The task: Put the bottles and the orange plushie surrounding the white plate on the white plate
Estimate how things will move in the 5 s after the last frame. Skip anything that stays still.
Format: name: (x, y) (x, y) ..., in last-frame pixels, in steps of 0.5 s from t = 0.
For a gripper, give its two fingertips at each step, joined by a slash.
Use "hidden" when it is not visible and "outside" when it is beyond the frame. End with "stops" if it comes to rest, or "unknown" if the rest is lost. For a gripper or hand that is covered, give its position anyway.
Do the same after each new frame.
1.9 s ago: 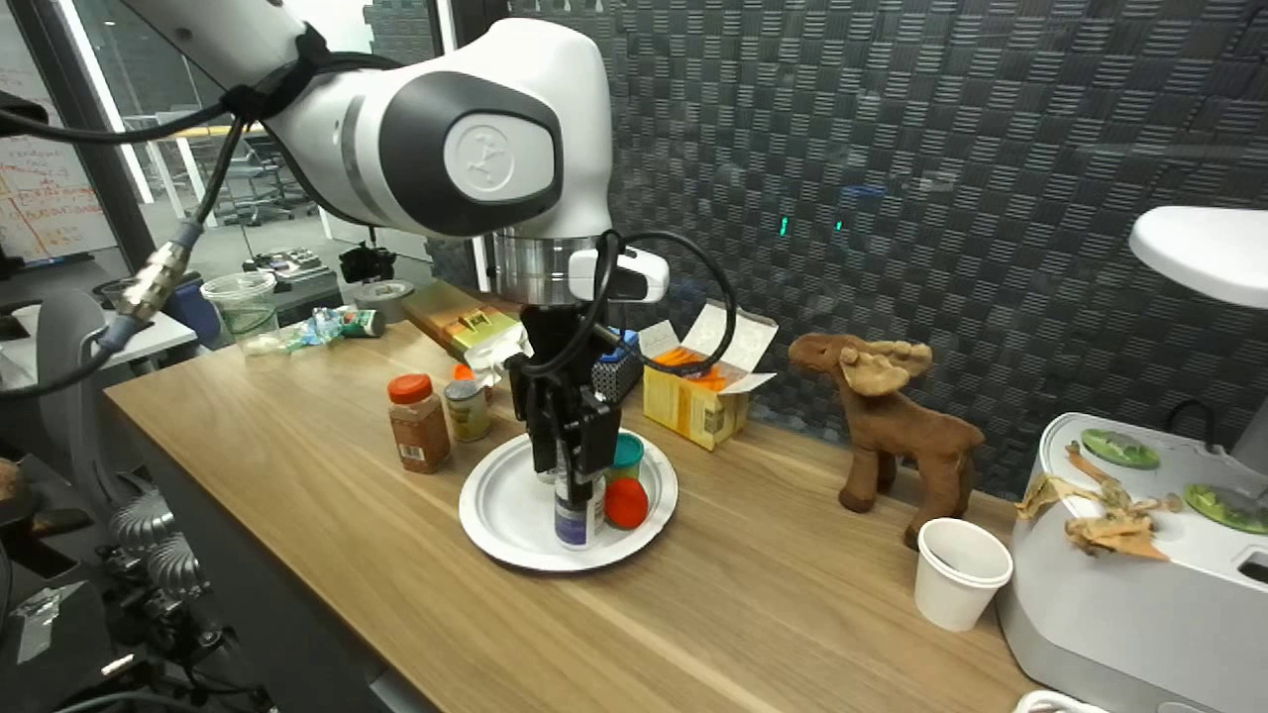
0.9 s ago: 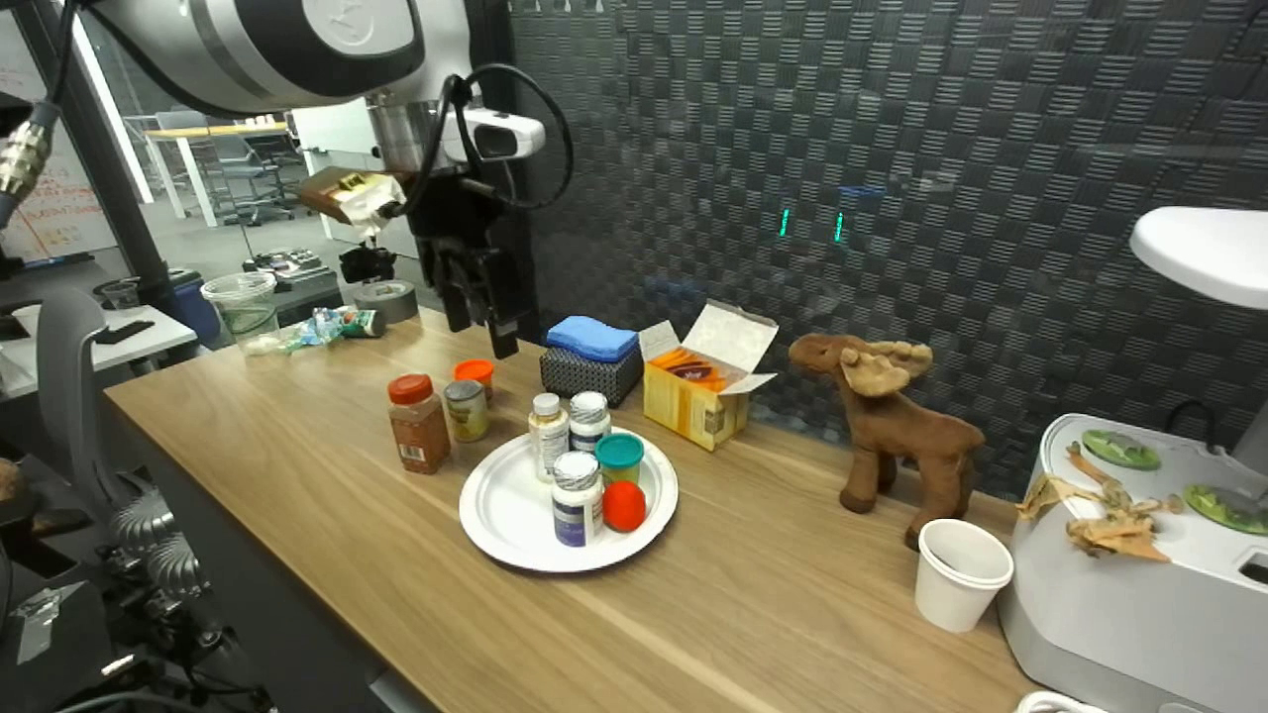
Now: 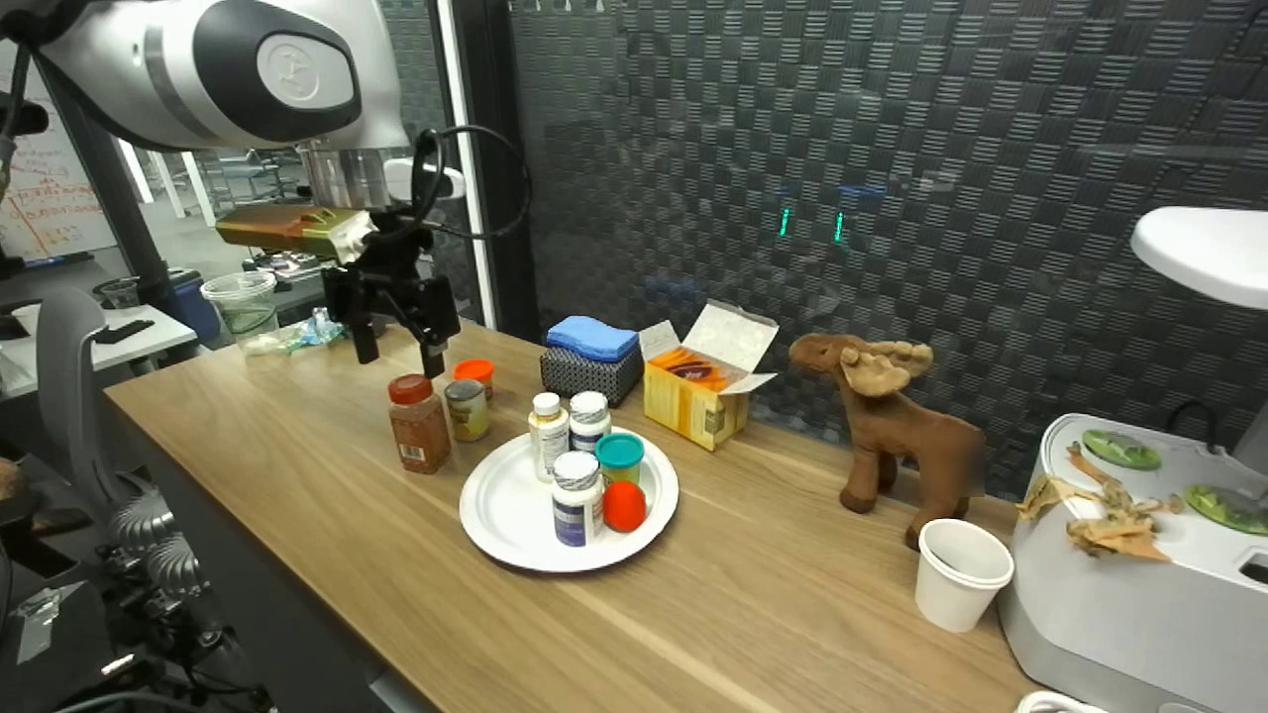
spice bottle with red lid: (418, 424) (418, 424) (418, 424) (422, 422) (438, 417) (462, 415) (491, 433) (521, 455) (548, 461) (566, 453) (572, 451)
gripper: (434, 373)/(373, 361) (432, 392)/(366, 379) (426, 398)/(378, 389) (424, 398)/(389, 391) (439, 389)/(408, 380) (456, 390)/(429, 377) (490, 411)/(464, 393) (513, 439)/(489, 418) (551, 440)/(528, 418) (563, 439)/(541, 417) (580, 434)/(539, 393)

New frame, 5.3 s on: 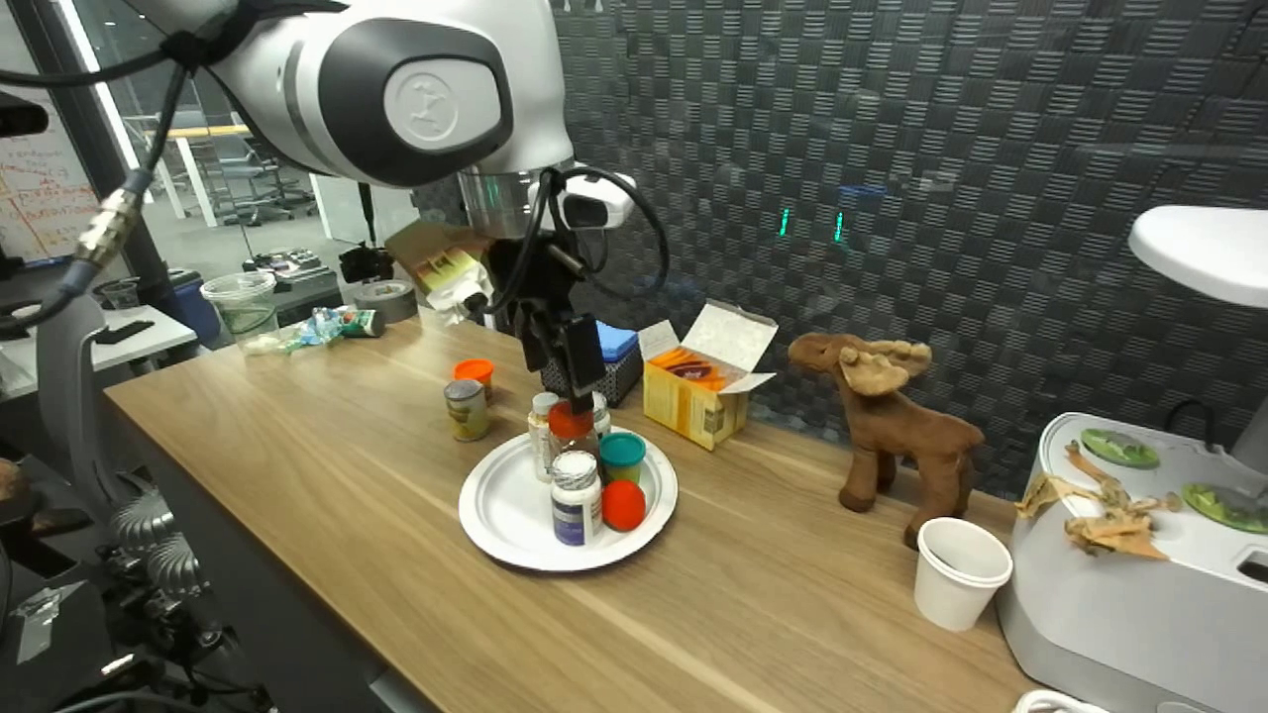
gripper: (582, 411)/(539, 372) (508, 340)/(460, 319) (465, 326)/(405, 325) (488, 341)/(421, 347) (483, 364)/(416, 368) (488, 366)/(424, 370) (493, 364)/(427, 367) (496, 357)/(432, 361) (518, 353)/(453, 359) (518, 367)/(452, 371) (507, 373)/(439, 376)

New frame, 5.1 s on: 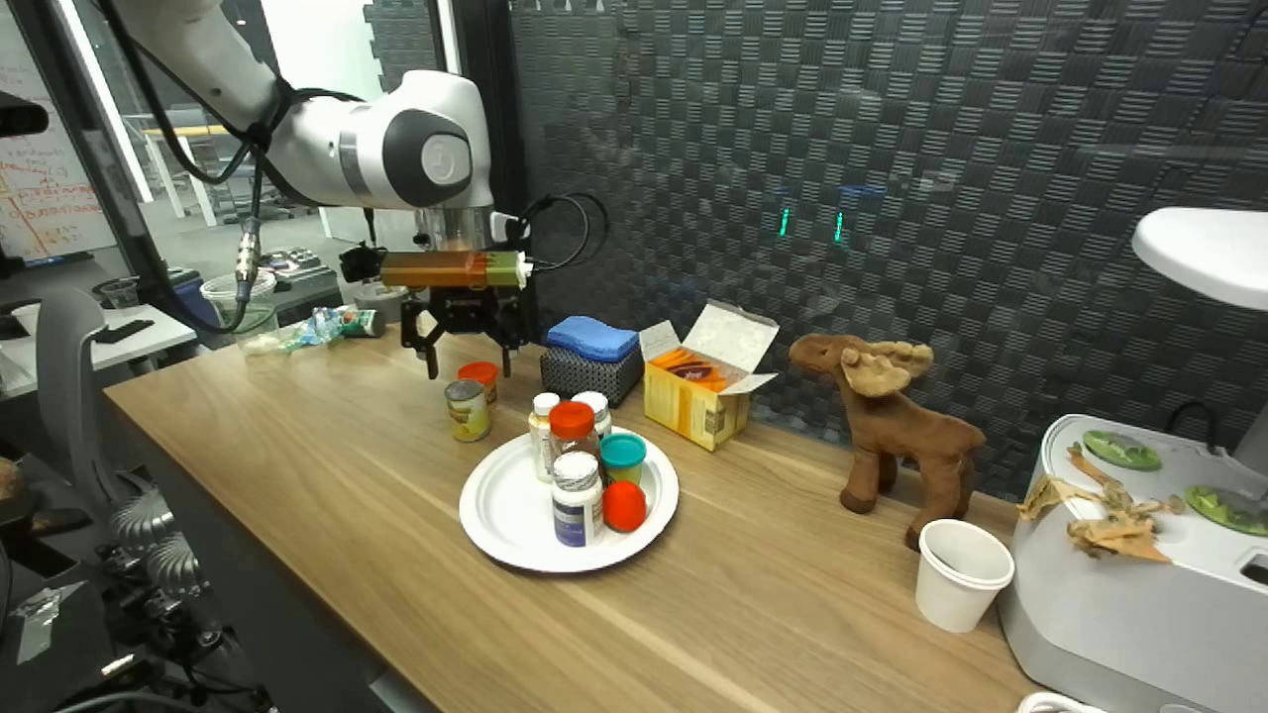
Play-Doh tub with orange lid: (479, 384) (479, 384) (478, 384) (478, 383) (485, 367) (495, 334) (486, 331) (470, 347) (499, 409) (516, 456) (517, 487)
gripper: (505, 374)/(438, 377) (506, 369)/(439, 371) (497, 376)/(457, 376) (497, 375)/(459, 376) (502, 363)/(466, 362) (518, 321)/(484, 317) (521, 313)/(491, 306) (480, 338)/(450, 328) (501, 407)/(474, 390) (528, 455)/(500, 433) (528, 483)/(500, 459)

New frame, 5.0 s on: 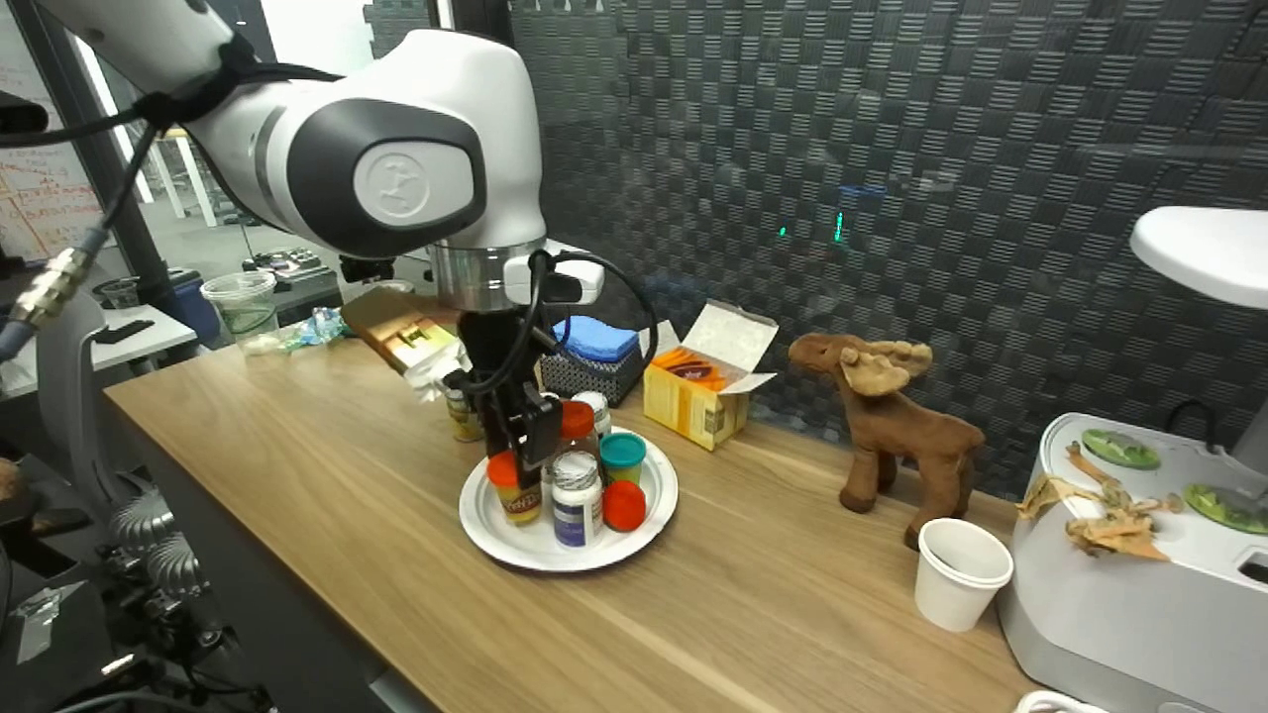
gripper: (528, 483)/(500, 459) (541, 501)/(512, 476) (545, 507)/(498, 468) (525, 476)/(475, 433) (477, 406)/(447, 366) (469, 366)/(452, 330) (461, 387)/(448, 353) (461, 399)/(449, 367) (471, 406)/(460, 375) (469, 405)/(464, 388) (472, 398)/(468, 383)

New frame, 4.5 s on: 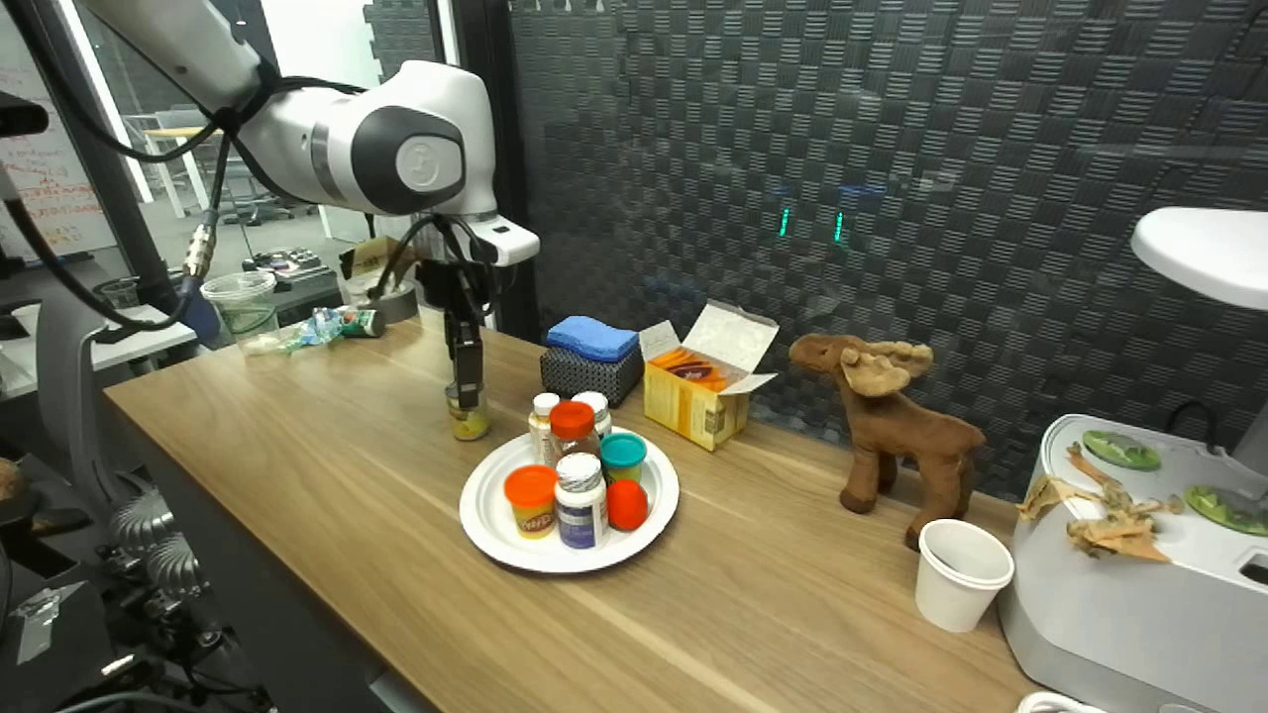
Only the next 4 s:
small can with yellow-green label: (468, 410) (471, 404) (484, 418) (497, 433) (508, 446) (512, 456) (516, 464) stops
gripper: (469, 405)/(464, 389) (472, 399)/(467, 384) (474, 391)/(472, 375) (477, 431)/(477, 411) (507, 438)/(509, 417) (514, 452)/(518, 430) (508, 463)/(512, 438) (504, 462)/(513, 412) (484, 420)/(482, 376)

